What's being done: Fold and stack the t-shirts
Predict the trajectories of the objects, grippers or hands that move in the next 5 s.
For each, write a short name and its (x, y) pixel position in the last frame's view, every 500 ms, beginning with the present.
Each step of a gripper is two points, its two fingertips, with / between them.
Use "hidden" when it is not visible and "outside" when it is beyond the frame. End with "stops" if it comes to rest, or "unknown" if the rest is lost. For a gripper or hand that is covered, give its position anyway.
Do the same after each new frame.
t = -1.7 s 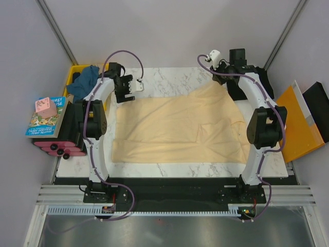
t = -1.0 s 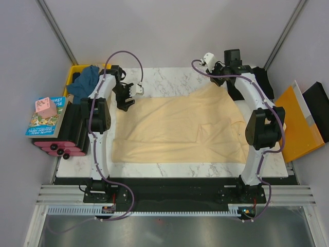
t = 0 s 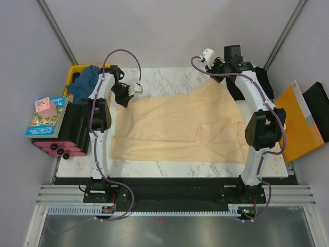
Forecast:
robot's left gripper: (127, 107)/(127, 107) (127, 102)/(127, 102) (133, 115)/(133, 117) (139, 110)/(135, 121) (136, 108)/(134, 118) (134, 112)/(132, 121) (134, 116)/(133, 121) (131, 109)/(131, 109) (121, 96)/(121, 96) (115, 92)/(115, 92) (112, 94)/(112, 94)
robot's right gripper: (211, 76)/(211, 76) (210, 77)/(210, 77) (210, 78)/(210, 78) (210, 79)/(210, 79) (209, 79)/(209, 79) (209, 79)/(209, 79) (209, 79)/(209, 79) (209, 78)/(209, 78) (215, 72)/(215, 72) (226, 66)/(226, 66) (230, 83)/(230, 83)

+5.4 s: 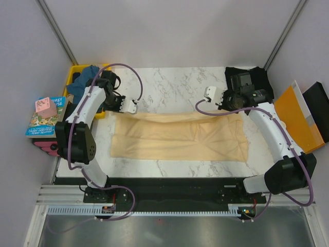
robot's left gripper: (113, 111)/(113, 111) (115, 123)/(115, 123) (115, 125)/(115, 125) (114, 131)/(112, 133) (118, 107)/(114, 117) (125, 106)/(123, 116) (128, 107)/(126, 117) (130, 106)/(127, 117) stops
robot's right gripper: (228, 106)/(228, 106) (229, 121)/(229, 121) (224, 132)/(224, 132) (225, 139)/(225, 139) (224, 148)/(222, 140) (211, 129)/(212, 124) (208, 129)/(208, 126) stops

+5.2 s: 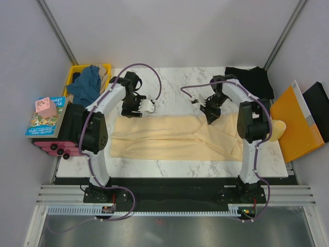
cream yellow t-shirt: (179, 138) (179, 138) (179, 138) (179, 138) (181, 139) (181, 139) (175, 127) (169, 116) (166, 112) stops
robot's left gripper: (133, 107)/(130, 118) (133, 107)/(130, 118) (134, 106)/(131, 117) (135, 107)/(132, 117) (138, 105)/(134, 115) (138, 111)/(134, 120) (131, 97)/(130, 108) (123, 84)/(124, 95) (122, 80)/(123, 92) (122, 90)/(124, 98) (130, 123)/(130, 123)
robot's right gripper: (208, 124)/(208, 124) (205, 125)/(205, 125) (203, 140)/(203, 140) (197, 156)/(195, 152) (206, 145)/(206, 140) (220, 132)/(221, 130) (217, 109)/(218, 107) (195, 86)/(196, 84) (190, 77)/(191, 75) (194, 74)/(197, 71) (209, 80)/(212, 77)

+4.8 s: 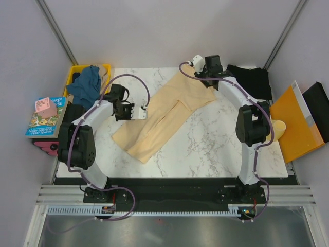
cream yellow t-shirt: (166, 112) (166, 112) (166, 112) (169, 114) (170, 116) (171, 117) (171, 117) (171, 117) (176, 120) (185, 126) (186, 126)
robot's left gripper: (126, 117)/(126, 117) (132, 130)/(132, 130) (139, 142)/(139, 142) (144, 147)/(144, 147) (168, 154)/(168, 154) (176, 119)/(176, 119) (116, 86)/(126, 101) (100, 80)/(115, 91) (100, 79)/(116, 90) (106, 76)/(120, 88) (139, 86)/(144, 97)
robot's right gripper: (205, 82)/(207, 79) (209, 80)/(212, 77) (209, 80)/(212, 78) (210, 78)/(213, 75) (209, 82)/(211, 80) (204, 82)/(207, 80) (182, 103)/(186, 95) (159, 138)/(159, 130) (164, 140)/(163, 133) (186, 152)/(186, 144) (187, 89)/(191, 83)

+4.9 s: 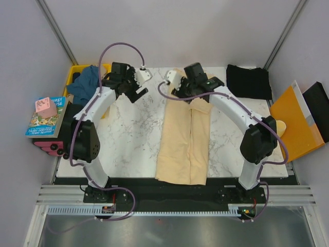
cream yellow t-shirt: (186, 126) (186, 126) (186, 126) (183, 121) (180, 116) (175, 117) stops
robot's left gripper: (132, 83)/(140, 96) (167, 90)/(167, 90) (177, 96)/(177, 96) (175, 103)/(175, 103) (169, 89)/(169, 89) (157, 94)/(157, 94) (158, 79)/(160, 95) (150, 121)/(146, 134) (156, 137)/(156, 137) (156, 149)/(156, 149) (161, 152)/(161, 152)
robot's right gripper: (182, 99)/(185, 91) (215, 76)/(221, 72) (215, 80)/(220, 75) (213, 82)/(217, 78) (209, 82)/(213, 77) (206, 82)/(212, 77) (201, 101)/(208, 92) (199, 128)/(200, 125) (202, 122)/(203, 120) (202, 115)/(203, 113) (203, 116)/(203, 113)

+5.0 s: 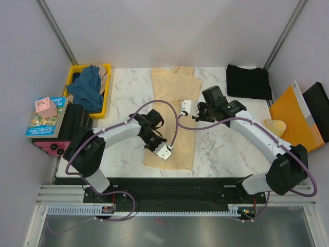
cream yellow t-shirt: (173, 117) (174, 118) (176, 120) (176, 120) (176, 120) (176, 120) (176, 120) (176, 120) (176, 119) (176, 114) (176, 109)
robot's left gripper: (161, 152)/(161, 152) (154, 144)/(154, 144) (160, 152)/(160, 152) (159, 124)/(154, 139) (152, 152)/(142, 165) (159, 152)/(149, 164) (158, 157)/(152, 165) (160, 162)/(152, 171) (161, 168)/(154, 176) (160, 168)/(160, 168) (168, 142)/(168, 142)
robot's right gripper: (203, 116)/(203, 113) (203, 118)/(203, 115) (204, 118)/(204, 114) (213, 137)/(213, 124) (216, 156)/(209, 143) (211, 165)/(201, 155) (203, 165)/(194, 156) (200, 167)/(191, 159) (200, 172)/(194, 166) (196, 168)/(196, 168) (188, 142)/(188, 142)

